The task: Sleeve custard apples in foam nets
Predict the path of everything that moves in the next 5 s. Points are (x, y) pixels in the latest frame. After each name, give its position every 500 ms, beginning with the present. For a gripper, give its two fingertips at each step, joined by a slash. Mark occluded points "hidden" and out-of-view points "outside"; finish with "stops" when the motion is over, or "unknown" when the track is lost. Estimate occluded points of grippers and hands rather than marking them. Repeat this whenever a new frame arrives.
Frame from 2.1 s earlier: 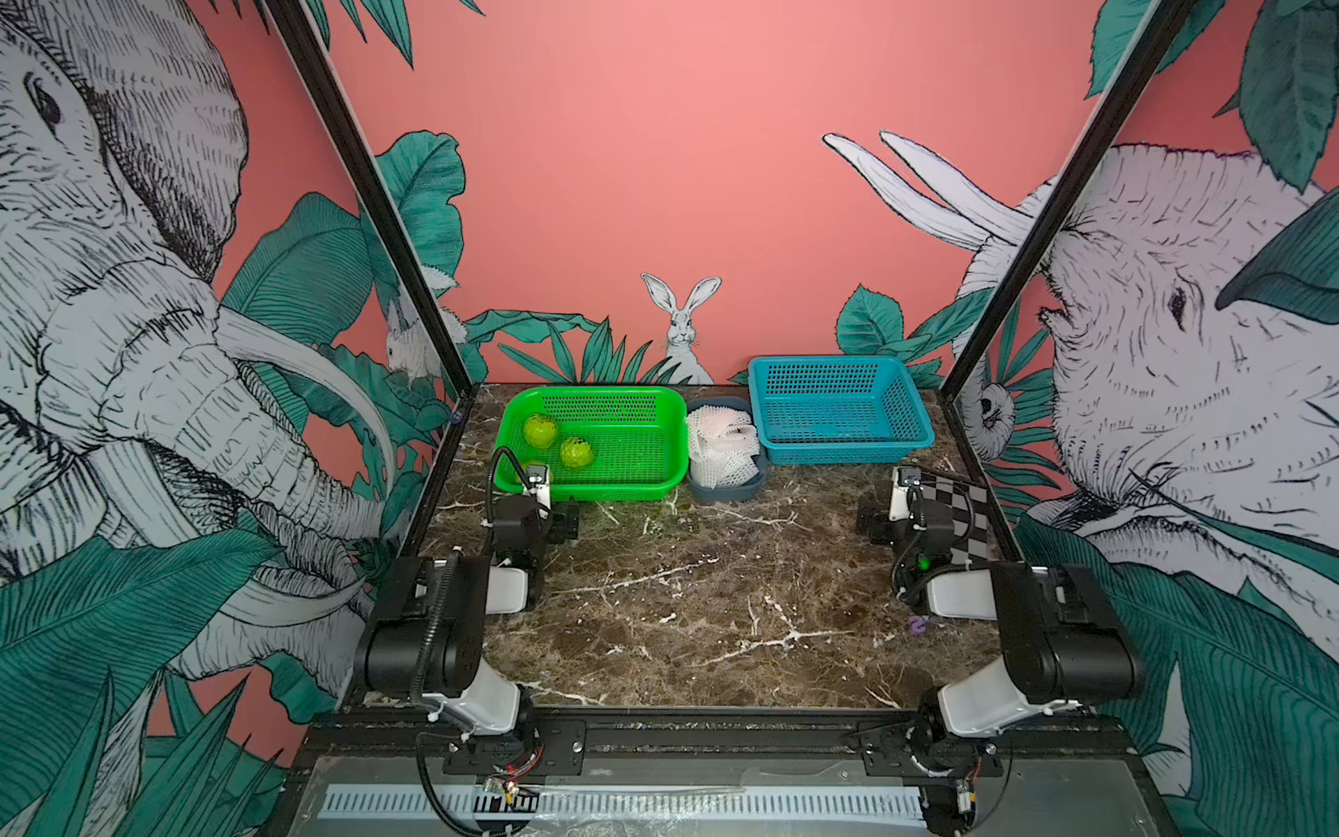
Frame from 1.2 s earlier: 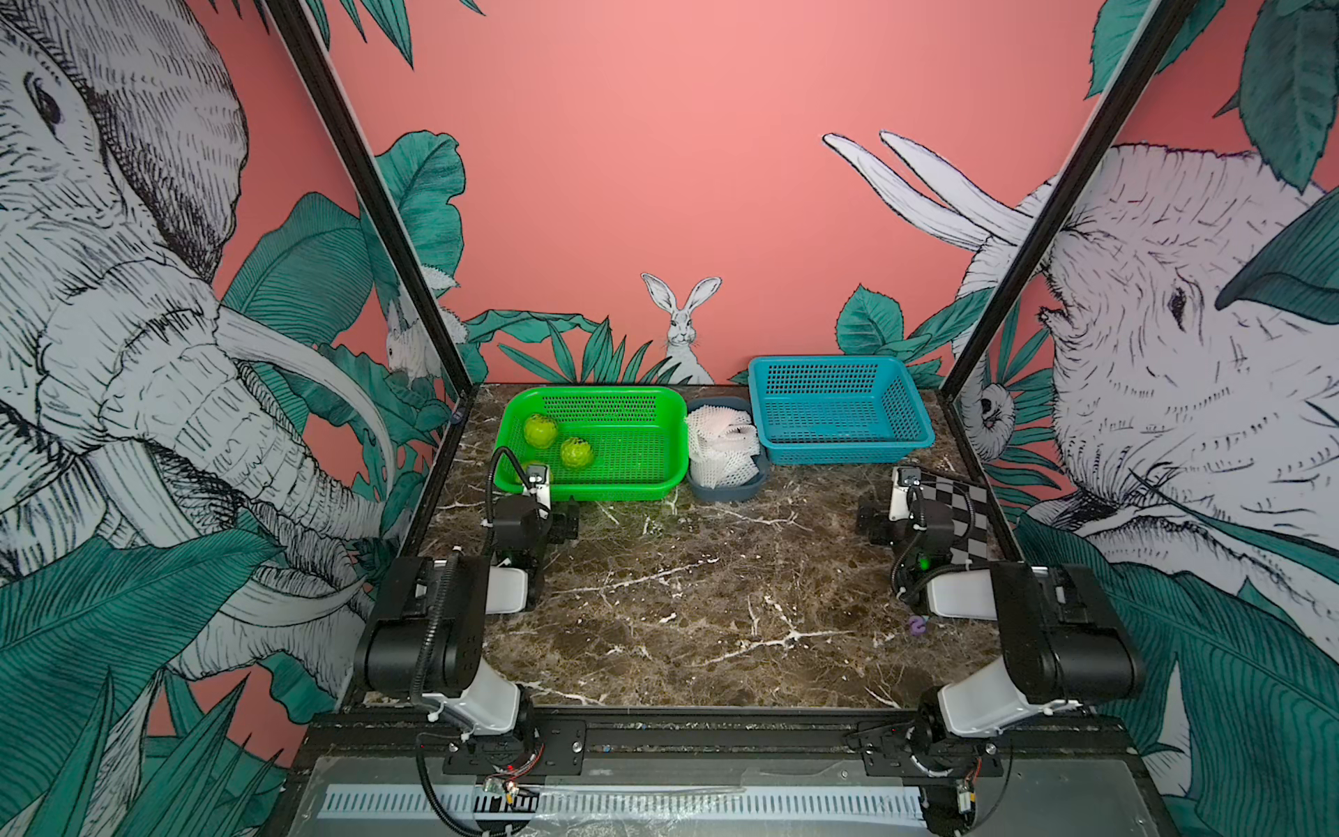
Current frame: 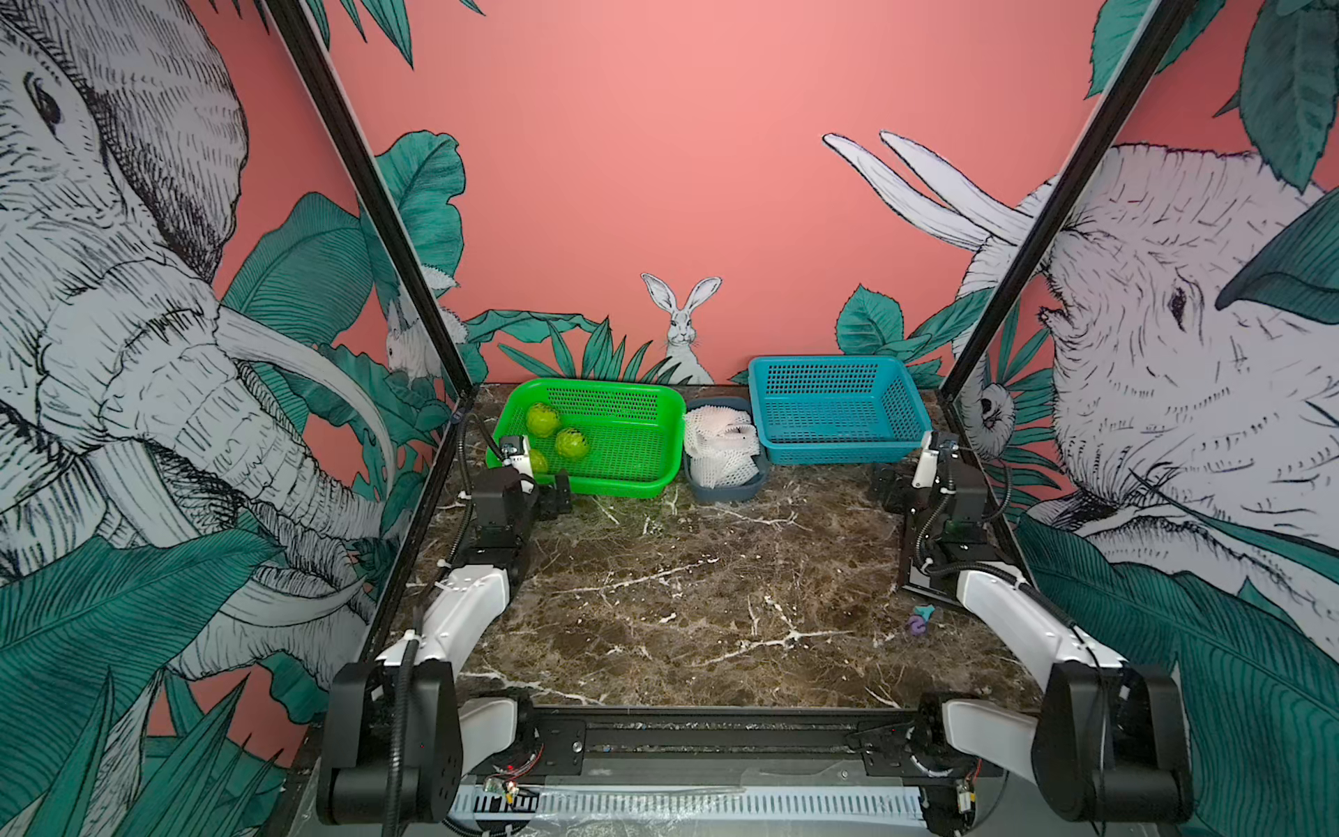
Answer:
green custard apple: (571, 444) (571, 445) (571, 448) (571, 448) (571, 448) (573, 448) (600, 440) (650, 486) (709, 545) (725, 568) (729, 573)
left gripper: (569, 479)/(550, 477) (581, 453)/(568, 434) (586, 442)/(569, 429) (594, 444)/(558, 448) (592, 446)/(556, 450) (590, 446)/(556, 450) (615, 437)/(584, 447) (664, 480)/(637, 494) (724, 537)/(696, 551) (741, 561)/(710, 572) (745, 562)/(711, 573)
right gripper: (872, 477)/(889, 471) (828, 456)/(843, 469) (786, 467)/(799, 490) (776, 479)/(789, 502) stops

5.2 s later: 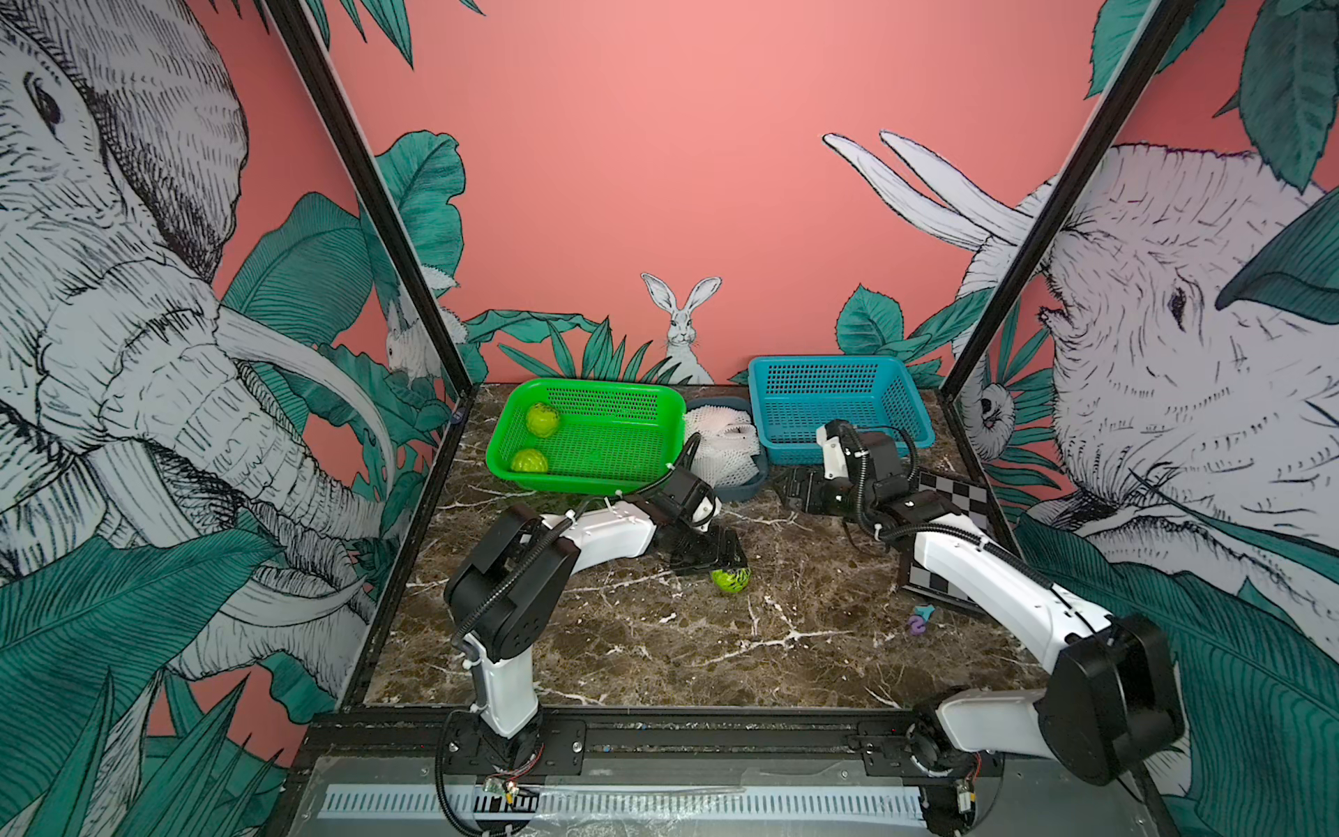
left gripper: (747, 563)/(711, 573) (743, 558)/(707, 569) (741, 549)/(708, 560) (731, 525)/(708, 539) (672, 495)/(661, 518) (647, 505)/(637, 528) (648, 508)/(638, 531) (651, 507)/(640, 530) (654, 503)/(644, 526) (663, 490)/(653, 515) (672, 465)/(661, 488)
right gripper: (774, 479)/(787, 502) (774, 480)/(787, 504) (773, 481)/(786, 504) (768, 475)/(779, 498) (748, 453)/(755, 475) (716, 454)/(722, 475) (708, 460)/(714, 479) (708, 462)/(712, 476) (712, 462)/(714, 471) (726, 452)/(728, 460) (736, 444)/(739, 450)

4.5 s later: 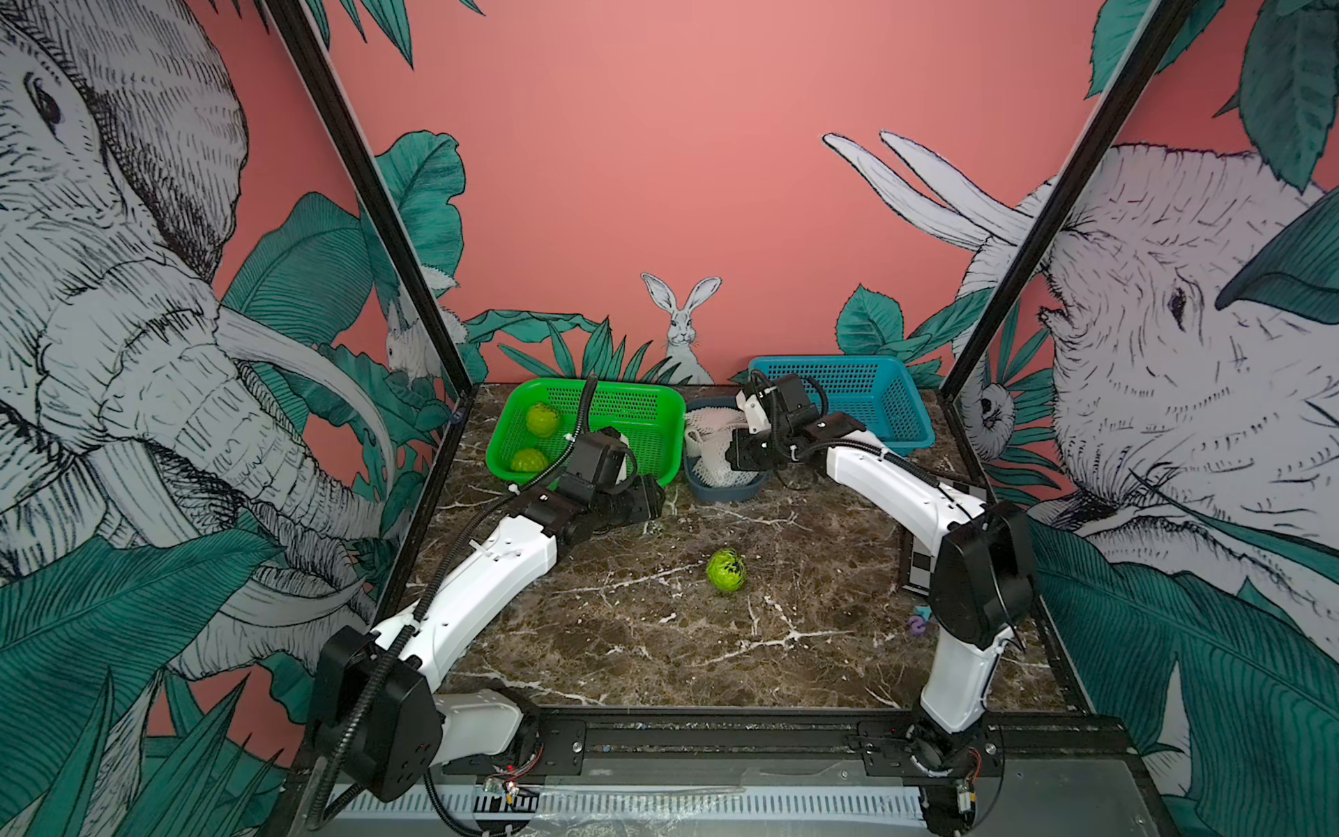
white foam net: (718, 454) (724, 448) (739, 436) (735, 432) (724, 438) (718, 443) (708, 465) (694, 520) (685, 554) stops
left gripper: (663, 490)/(653, 515) (672, 465)/(661, 488) (700, 445)/(693, 458) (719, 432)/(714, 441) (723, 425)/(718, 434) (717, 421)/(712, 428) (708, 422)/(703, 429) (700, 430)/(694, 439) (686, 458)/(680, 471) (689, 515)/(682, 532) (694, 550)/(686, 568)
right gripper: (726, 452)/(728, 460) (736, 444)/(739, 450) (750, 448)/(754, 447) (744, 452)/(749, 448) (731, 458)/(738, 454) (725, 463)/(732, 458) (724, 469)/(734, 462) (729, 474)/(743, 465) (738, 481)/(753, 468) (737, 499)/(752, 484) (734, 511)/(749, 496)

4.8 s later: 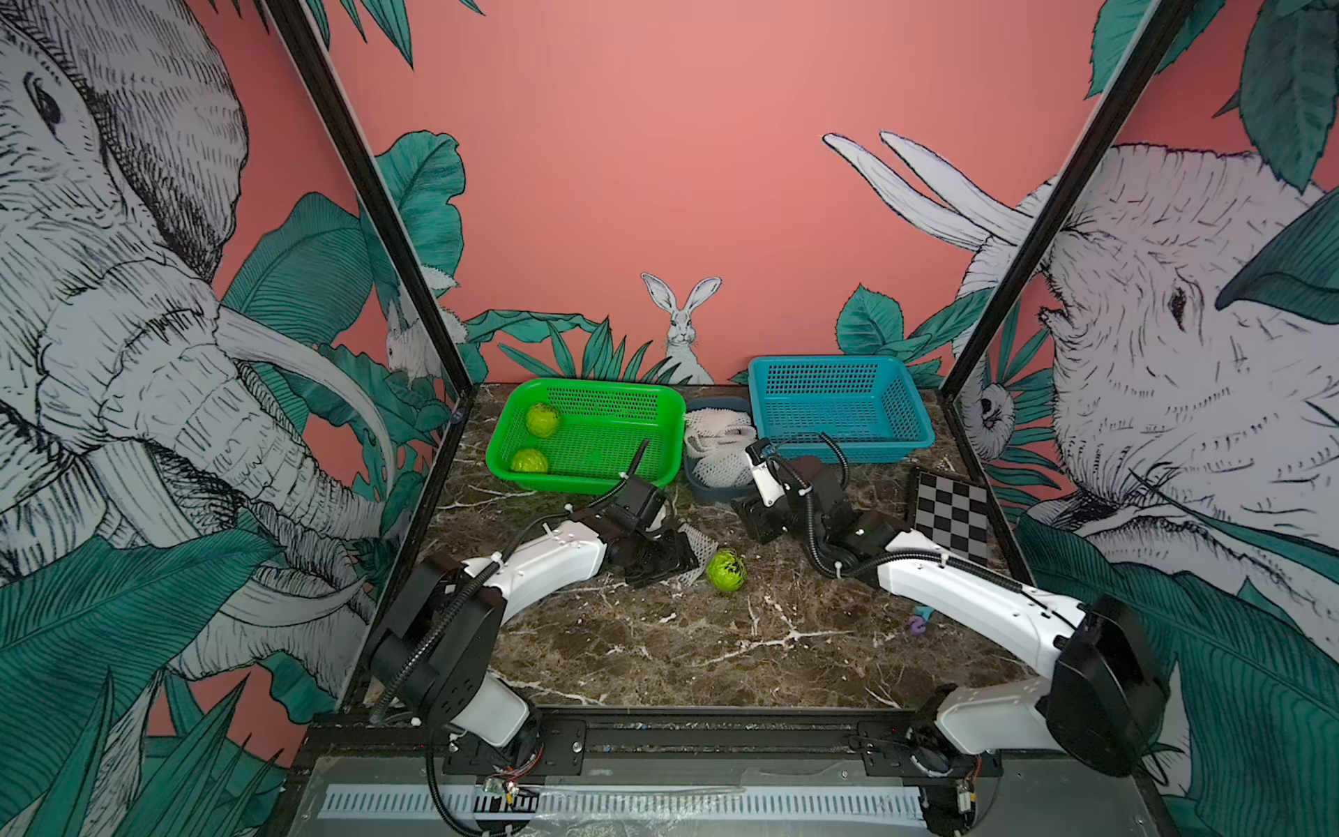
white foam net: (688, 552) (692, 550) (696, 547) (698, 524) (700, 497) (715, 488) (718, 490) (714, 491) (710, 489) (704, 477) (697, 450)
left gripper: (695, 550)/(686, 569) (692, 550)/(685, 565) (689, 550)/(684, 562) (688, 530)/(684, 541) (686, 505)/(684, 516) (700, 498)/(697, 506) (705, 498)/(703, 504) (705, 496)/(703, 503) (705, 492)/(703, 500) (690, 476)/(685, 492) (653, 442)/(640, 477)
right gripper: (734, 511)/(749, 496) (734, 511)/(749, 496) (734, 511)/(749, 496) (734, 503)/(747, 489) (732, 494)/(743, 481) (736, 487)/(736, 466) (733, 485)/(730, 468) (726, 483)/(724, 473) (721, 480)/(719, 473) (718, 468)/(716, 462) (720, 439)/(718, 433)

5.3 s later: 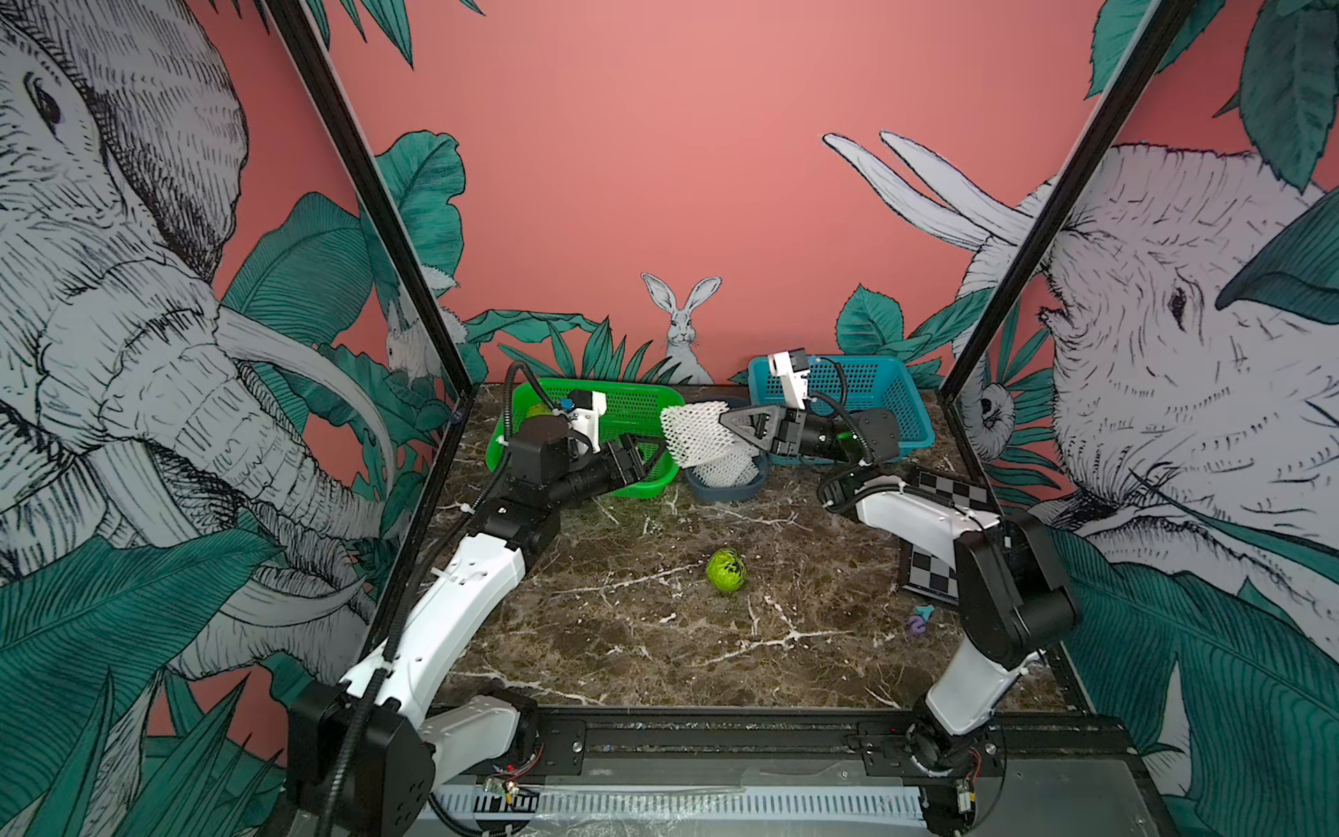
white foam net: (697, 433) (716, 435) (718, 433) (721, 431) (716, 435) (718, 437) (720, 435) (717, 424) (715, 413) stops
left gripper: (661, 439)/(651, 469) (695, 421)/(682, 444) (709, 421)/(703, 431) (694, 428)/(680, 452) (697, 429)/(684, 450) (709, 431)/(705, 437) (701, 433)/(697, 439) (698, 419)/(694, 429) (694, 406)/(692, 418) (693, 397)/(691, 411) (696, 394)/(692, 409)
right gripper: (722, 421)/(720, 414) (730, 429)/(728, 410) (739, 437)/(734, 410) (747, 441)/(745, 414) (726, 429)/(720, 416) (732, 429)/(728, 416) (734, 425)/(730, 414) (729, 425)/(726, 415) (723, 425)/(722, 416) stops

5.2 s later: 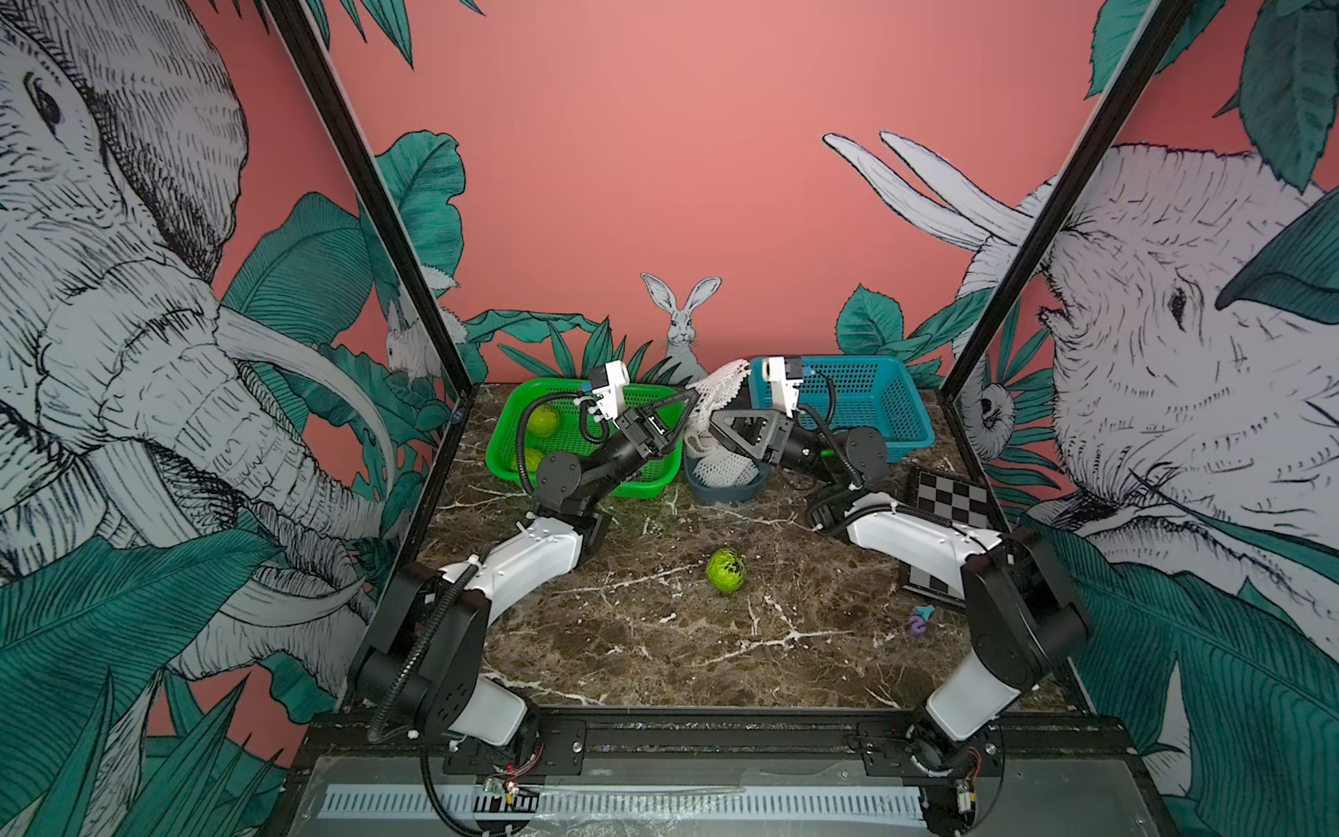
white foam net: (716, 406) (711, 399) (707, 392) (703, 389) (705, 395) (721, 412) (720, 449) (720, 482) (726, 505) (730, 527) (728, 545)
left gripper: (697, 393)/(693, 408) (693, 394)/(690, 409) (690, 395)/(687, 410) (686, 398)/(684, 412) (697, 400)/(695, 410) (698, 413)/(694, 423) (697, 449)/(693, 457) (703, 484)/(699, 491) (713, 507)/(709, 513) (714, 526)/(710, 533) (717, 546)/(713, 554)
right gripper: (711, 423)/(713, 412) (715, 419)/(718, 409) (718, 416)/(722, 405) (724, 408)/(728, 398) (724, 410)/(722, 398) (753, 440)/(754, 415) (748, 473)/(747, 452) (744, 500)/(742, 484) (751, 521)/(749, 505) (751, 539)/(751, 523) (746, 554)/(746, 542)

